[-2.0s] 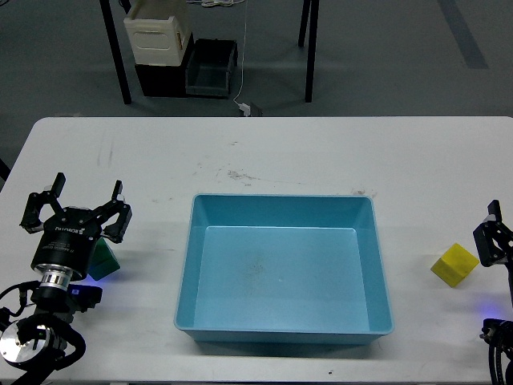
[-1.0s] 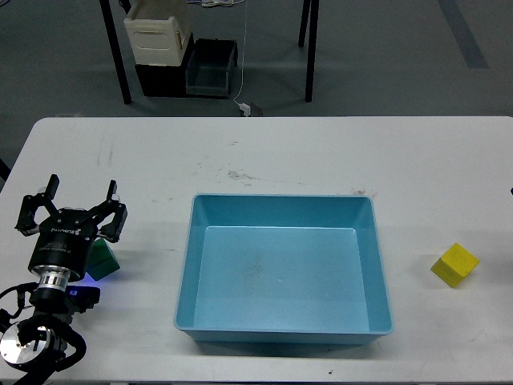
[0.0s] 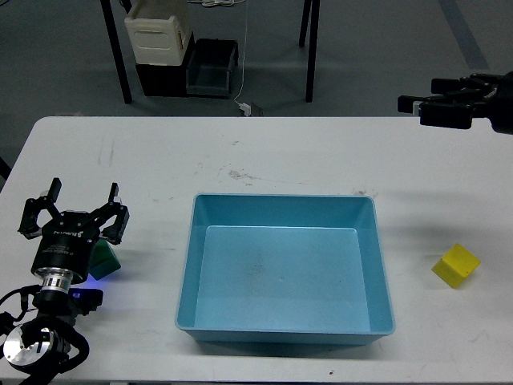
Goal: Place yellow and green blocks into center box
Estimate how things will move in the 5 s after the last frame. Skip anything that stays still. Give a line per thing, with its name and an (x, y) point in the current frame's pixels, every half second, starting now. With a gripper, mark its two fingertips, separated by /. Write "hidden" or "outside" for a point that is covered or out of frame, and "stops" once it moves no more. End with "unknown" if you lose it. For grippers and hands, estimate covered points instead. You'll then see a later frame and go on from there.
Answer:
yellow block: (455, 265) (455, 265) (455, 265) (455, 265) (455, 265) (452, 242) (413, 185) (319, 196) (294, 246) (296, 274) (297, 278)
left gripper: (57, 179)/(115, 184) (55, 181)/(113, 186) (56, 184)/(114, 188) (57, 185)/(114, 190) (56, 187)/(113, 191) (55, 188)/(112, 192) (52, 188)/(109, 192) (45, 186)/(103, 189) (35, 181)/(94, 183) (7, 163)/(63, 166) (10, 135)/(46, 141)
right gripper: (399, 103)/(433, 86) (436, 180)/(468, 151) (456, 244)/(486, 213) (450, 272)/(479, 242) (444, 276)/(470, 250) (440, 252)/(467, 230) (404, 197)/(429, 173) (313, 211)/(332, 179) (290, 261)/(305, 228) (278, 255)/(294, 215) (271, 182)/(294, 148)

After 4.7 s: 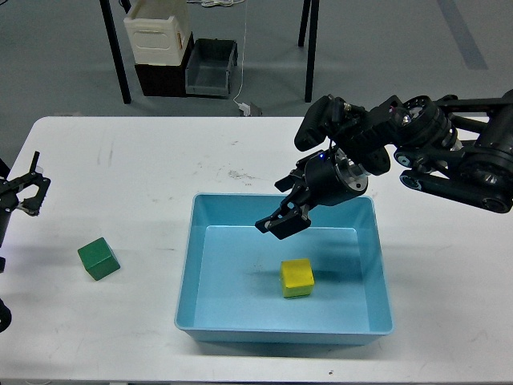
green block: (99, 259) (99, 259) (99, 259) (99, 259) (99, 259) (99, 259) (97, 257) (96, 225) (131, 169) (236, 182) (251, 237)
left gripper: (0, 147)/(37, 152) (21, 123)/(55, 129) (41, 100)/(73, 106) (79, 137)/(108, 160) (96, 202)/(120, 241) (89, 223)/(108, 262) (87, 232)/(105, 264) (84, 210)/(106, 233) (117, 155)/(142, 178) (226, 162)/(245, 194) (250, 218)/(261, 250)
right gripper: (257, 225)/(277, 185) (285, 140)/(311, 112) (313, 55)/(345, 39) (386, 45)/(420, 17) (462, 99)/(495, 58) (479, 119)/(511, 80) (480, 123)/(511, 84) (481, 125)/(511, 86) (479, 129)/(511, 91) (475, 133)/(508, 94) (473, 131)/(506, 93)

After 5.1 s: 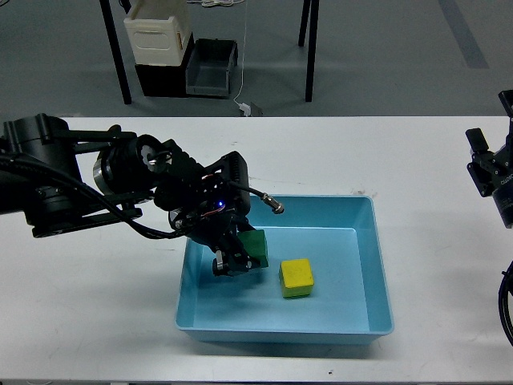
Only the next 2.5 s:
left gripper: (251, 231)/(260, 263) (252, 226)/(257, 273) (223, 106)/(235, 154) (151, 13)/(187, 64) (62, 75)/(123, 106) (58, 142)/(117, 156)
right gripper: (472, 130)/(505, 92) (471, 129)/(503, 91) (449, 109)/(501, 70) (435, 104)/(505, 70) (459, 156)/(511, 143) (473, 187)/(511, 181)

